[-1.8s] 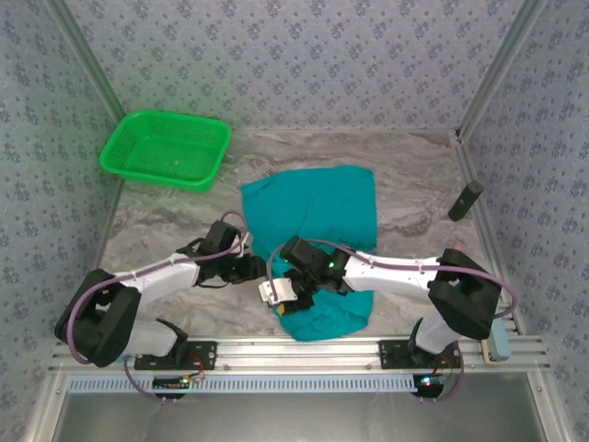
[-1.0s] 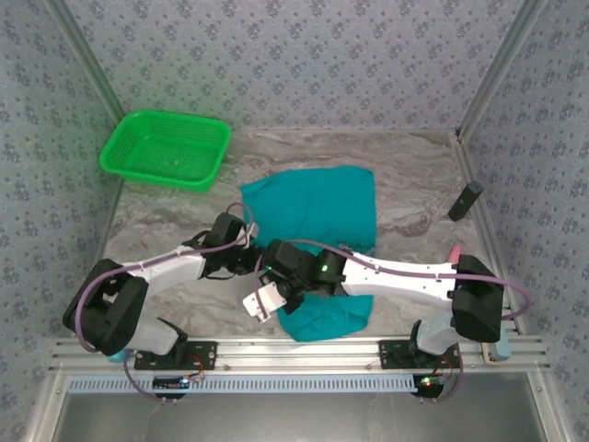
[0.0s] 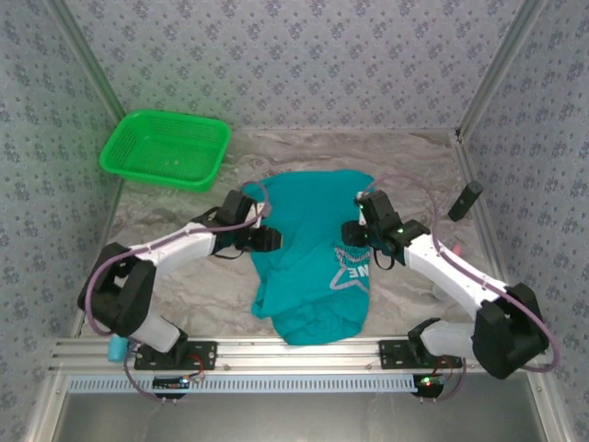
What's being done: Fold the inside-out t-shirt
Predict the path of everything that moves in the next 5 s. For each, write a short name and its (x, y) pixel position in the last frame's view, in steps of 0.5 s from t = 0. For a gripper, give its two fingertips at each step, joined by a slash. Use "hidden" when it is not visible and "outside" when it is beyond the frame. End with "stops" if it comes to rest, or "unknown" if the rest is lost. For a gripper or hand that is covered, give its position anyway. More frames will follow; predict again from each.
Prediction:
teal t-shirt: (313, 250) (312, 233) (311, 215) (311, 204) (311, 204) (310, 199) (310, 196) (310, 194) (314, 182) (318, 169) (327, 152)
robot's left gripper: (270, 243)/(279, 243) (282, 209)/(291, 210) (280, 180)/(290, 181) (360, 236)/(366, 248) (355, 257)/(358, 263) (360, 239)/(360, 239) (363, 213)/(363, 213) (360, 206)/(361, 206) (317, 135)/(317, 135) (268, 92)/(269, 92) (260, 88)/(261, 88)
robot's right gripper: (345, 232)/(360, 231) (359, 239)/(362, 240) (366, 205)/(379, 210) (406, 236)/(423, 248) (412, 239)/(426, 254) (379, 264)/(395, 276) (323, 271)/(341, 274) (321, 264)/(322, 264) (358, 202)/(358, 202) (384, 149)/(385, 149) (394, 103)/(395, 102)

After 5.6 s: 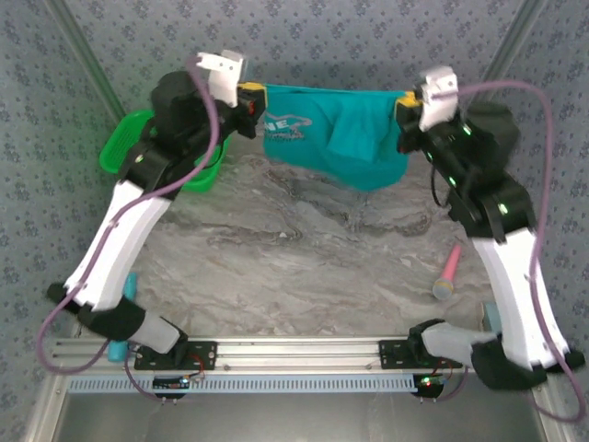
teal t-shirt: (337, 132) (387, 210) (358, 210) (324, 190) (322, 193) (318, 182) (311, 158) (312, 141) (313, 125) (312, 133) (309, 165)
robot's left gripper: (261, 88)/(261, 88) (236, 94)/(236, 94) (311, 168)/(322, 185) (294, 169)/(304, 190) (297, 167)/(305, 191) (295, 150)/(295, 150) (289, 121)/(289, 122) (282, 134)/(282, 135) (277, 79)/(277, 80) (280, 124)/(280, 125) (286, 268)/(290, 283)
robot's right gripper: (403, 97)/(403, 97) (422, 113)/(423, 113) (364, 111)/(365, 110) (347, 120)/(347, 120) (340, 130)/(341, 130) (366, 98)/(367, 98) (377, 103)/(377, 103) (387, 104)/(388, 103) (373, 58)/(373, 57) (375, 101)/(376, 101) (345, 257)/(358, 242)

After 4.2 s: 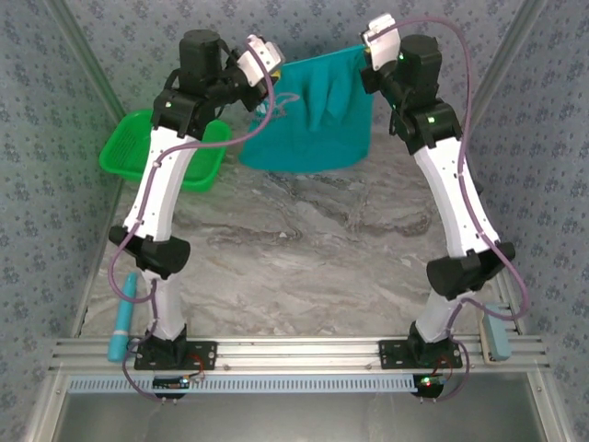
teal t-shirt: (313, 117) (311, 148) (308, 179) (309, 192) (306, 215) (306, 221) (312, 226) (320, 236) (324, 244) stops
robot's left gripper: (275, 71)/(276, 71) (288, 210)/(289, 215) (283, 259)/(292, 272) (293, 237)/(302, 239) (280, 271)/(291, 273) (300, 237)/(310, 243) (311, 237)/(312, 238) (324, 242)/(325, 242) (316, 244)/(317, 244) (312, 249)/(312, 249) (307, 252)/(308, 252)
robot's right gripper: (374, 47)/(374, 47) (358, 188)/(366, 182) (342, 245)/(359, 234) (340, 243)/(347, 242) (362, 265)/(372, 266) (319, 238)/(327, 238) (344, 250)/(345, 250) (330, 244)/(336, 243) (320, 261)/(327, 259) (324, 263)/(333, 262) (330, 254)/(341, 253)

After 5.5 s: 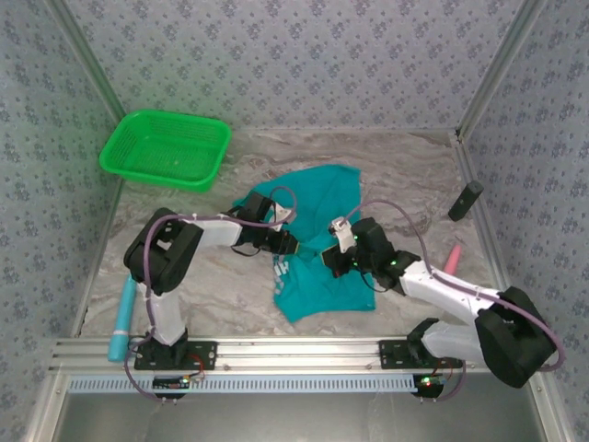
teal t-shirt: (314, 239) (312, 251) (311, 255) (312, 253) (309, 252) stops
robot's left gripper: (294, 248)/(297, 249) (294, 255)/(299, 260) (300, 270)/(303, 275) (308, 262)/(308, 262) (308, 262)/(308, 263) (308, 262)/(309, 262) (300, 253)/(301, 254) (291, 258)/(296, 260) (290, 253)/(296, 262) (300, 254)/(301, 254) (302, 252)/(302, 253)
robot's right gripper: (322, 255)/(322, 255) (314, 275)/(315, 273) (314, 274)/(315, 271) (326, 255)/(335, 246) (332, 248)/(343, 236) (313, 269)/(320, 255) (317, 254)/(317, 254) (321, 266)/(321, 265) (331, 260)/(336, 251) (314, 264)/(318, 251) (308, 258)/(311, 249)

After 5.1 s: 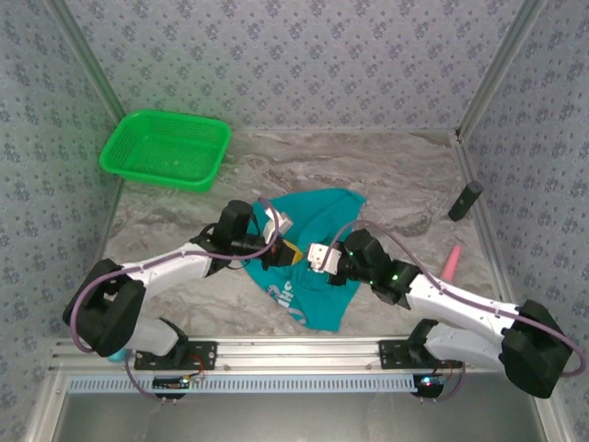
robot's left gripper: (301, 255)/(302, 256) (301, 257)/(304, 261) (295, 254)/(298, 261) (294, 273)/(299, 282) (310, 288)/(315, 301) (320, 268)/(327, 283) (305, 261)/(306, 262) (310, 268)/(310, 268) (297, 256)/(301, 260) (295, 248)/(301, 265) (305, 249)/(308, 254)
robot's right gripper: (313, 258)/(313, 257) (312, 259)/(312, 258) (321, 255)/(325, 245) (326, 286)/(329, 270) (317, 269)/(321, 256) (348, 226)/(366, 218) (334, 267)/(346, 263) (320, 274)/(326, 267) (320, 261)/(320, 261) (310, 247)/(311, 247) (310, 250)/(310, 249)

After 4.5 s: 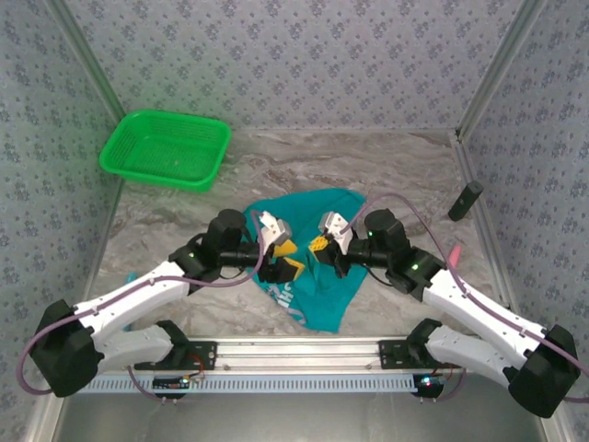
robot's left gripper: (296, 250)/(303, 266) (303, 249)/(306, 253) (296, 259)/(305, 269) (286, 259)/(286, 260) (272, 240)/(272, 241) (268, 235)/(268, 236) (287, 263)/(287, 264) (291, 303)/(291, 304) (285, 293)/(285, 294) (287, 289)/(287, 290) (282, 281)/(282, 282)
robot's right gripper: (310, 248)/(310, 247) (312, 249)/(313, 248) (320, 250)/(321, 249) (319, 253)/(319, 253) (321, 266)/(330, 252) (325, 285)/(340, 282) (337, 218)/(354, 220) (316, 200)/(333, 200) (309, 191)/(326, 190) (296, 197)/(309, 195) (302, 193)/(302, 193)

